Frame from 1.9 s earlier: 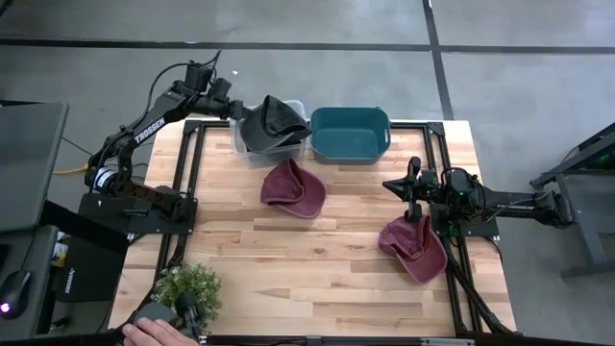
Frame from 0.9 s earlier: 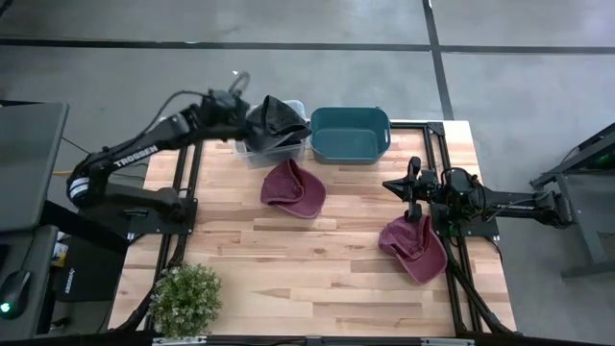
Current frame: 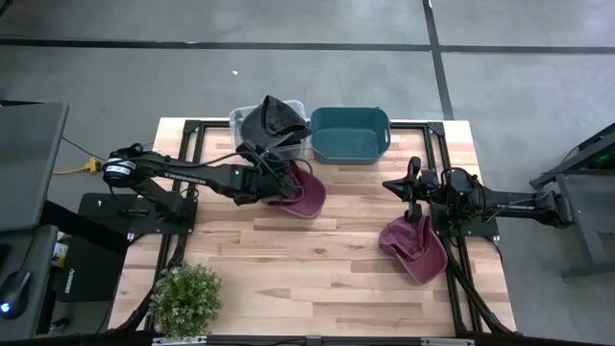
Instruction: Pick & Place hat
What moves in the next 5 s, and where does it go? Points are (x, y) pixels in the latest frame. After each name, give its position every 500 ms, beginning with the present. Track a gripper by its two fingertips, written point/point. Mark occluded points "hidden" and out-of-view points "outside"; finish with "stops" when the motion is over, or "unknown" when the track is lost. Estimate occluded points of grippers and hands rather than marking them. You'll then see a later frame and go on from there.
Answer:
robot's left gripper: (268, 143)/(280, 154) (263, 140)/(275, 151) (265, 143)/(270, 147) (264, 145)/(264, 146) (263, 144)/(263, 144) (268, 142)/(268, 142) (266, 139)/(267, 139) (265, 136)/(268, 140) (262, 129)/(270, 140) (261, 122)/(273, 131) (263, 126)/(277, 131)

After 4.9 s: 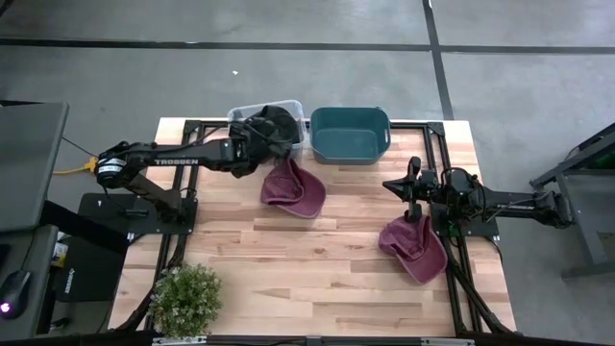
robot's left gripper: (263, 122)/(277, 128) (283, 151)/(294, 157) (290, 169)/(298, 177) (280, 183)/(285, 192) (269, 200)/(273, 211) (257, 199)/(261, 212) (257, 199)/(260, 212) (258, 199)/(260, 213) (263, 198)/(266, 211) (266, 198)/(269, 211) (270, 199)/(272, 208)

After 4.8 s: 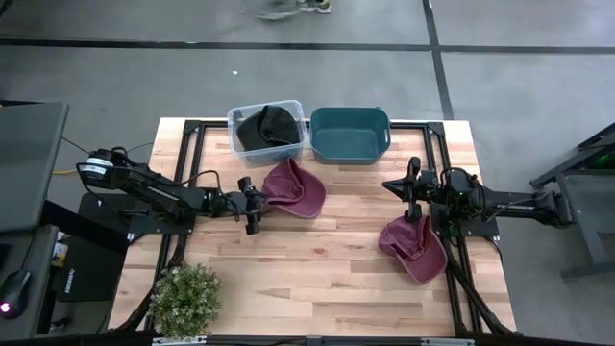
maroon cap: (293, 189) (293, 189) (293, 189) (294, 189) (305, 194) (302, 197) (303, 199) (315, 192) (316, 187) stops
robot's left gripper: (270, 197)/(272, 210) (270, 203)/(270, 204) (270, 204)/(270, 204) (271, 204)/(271, 204) (283, 200)/(283, 200) (288, 194)/(288, 194) (296, 191)/(296, 191) (303, 183)/(303, 183) (304, 178)/(304, 178) stops
robot's right gripper: (382, 185)/(382, 185) (382, 185)/(382, 185) (382, 185)/(382, 185) (382, 185)/(382, 185) (382, 185)/(382, 185) (380, 182)/(381, 179) (373, 189)/(372, 180) (356, 191)/(357, 182) (342, 183)/(344, 178) (337, 184)/(340, 181) (336, 179)/(339, 176)

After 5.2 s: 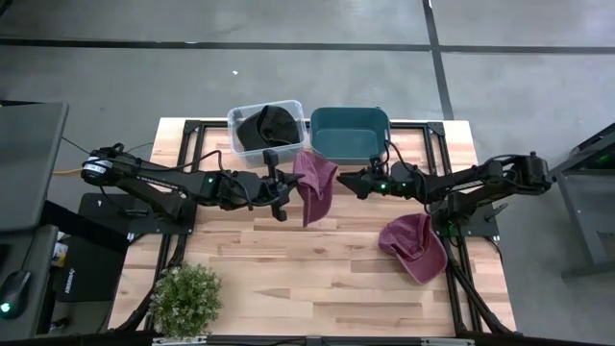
maroon cap: (315, 185) (314, 187) (311, 188) (312, 186) (312, 187) (311, 189) (311, 192) stops
robot's left gripper: (304, 177)/(304, 177) (305, 178)/(305, 178) (305, 177)/(305, 177) (304, 177)/(304, 177) (304, 177)/(304, 177) (304, 177)/(304, 177) (302, 173)/(304, 185) (294, 168)/(298, 188) (274, 175)/(281, 195) (254, 183)/(261, 202) (252, 189)/(256, 206)
robot's right gripper: (336, 179)/(339, 175) (333, 178)/(337, 175) (309, 181)/(314, 178) (309, 182)/(315, 178) (311, 182)/(313, 180) (312, 182)/(312, 182) (312, 183)/(312, 183) stops

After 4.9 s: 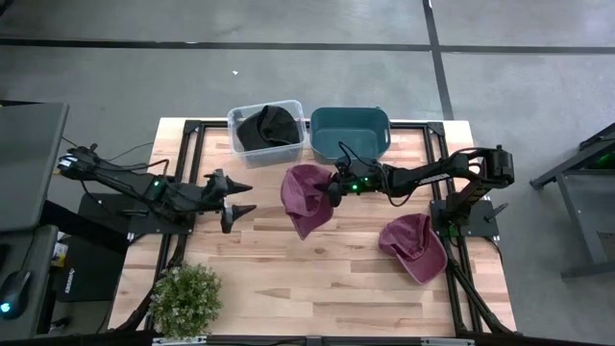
maroon cap: (307, 199) (318, 183) (328, 168) (334, 152) (337, 135) (335, 124) (332, 116) (339, 120) (345, 121) (346, 129) (347, 135)
robot's right gripper: (313, 187)/(313, 187) (317, 183)/(317, 183) (335, 158)/(335, 158) (343, 133)/(343, 133) (353, 119)/(353, 118) (345, 114)/(345, 114) (338, 98)/(339, 98) (338, 105)/(338, 105) (343, 104)/(343, 103) (341, 115)/(341, 114) (339, 119)/(339, 119)

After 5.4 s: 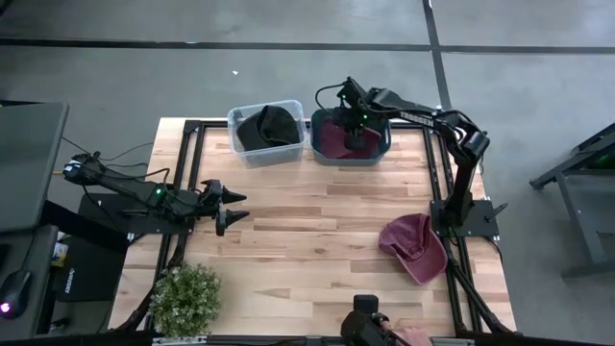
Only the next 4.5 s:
maroon cap: (348, 137) (346, 144) (344, 151) stops
robot's right gripper: (343, 129)/(343, 129) (338, 137)/(338, 135) (337, 139)/(337, 134) (341, 139)/(342, 126) (343, 136)/(344, 122) (346, 146)/(348, 133) (351, 172)/(353, 160) (351, 209)/(352, 196) (355, 236)/(358, 221) (351, 255)/(355, 240)

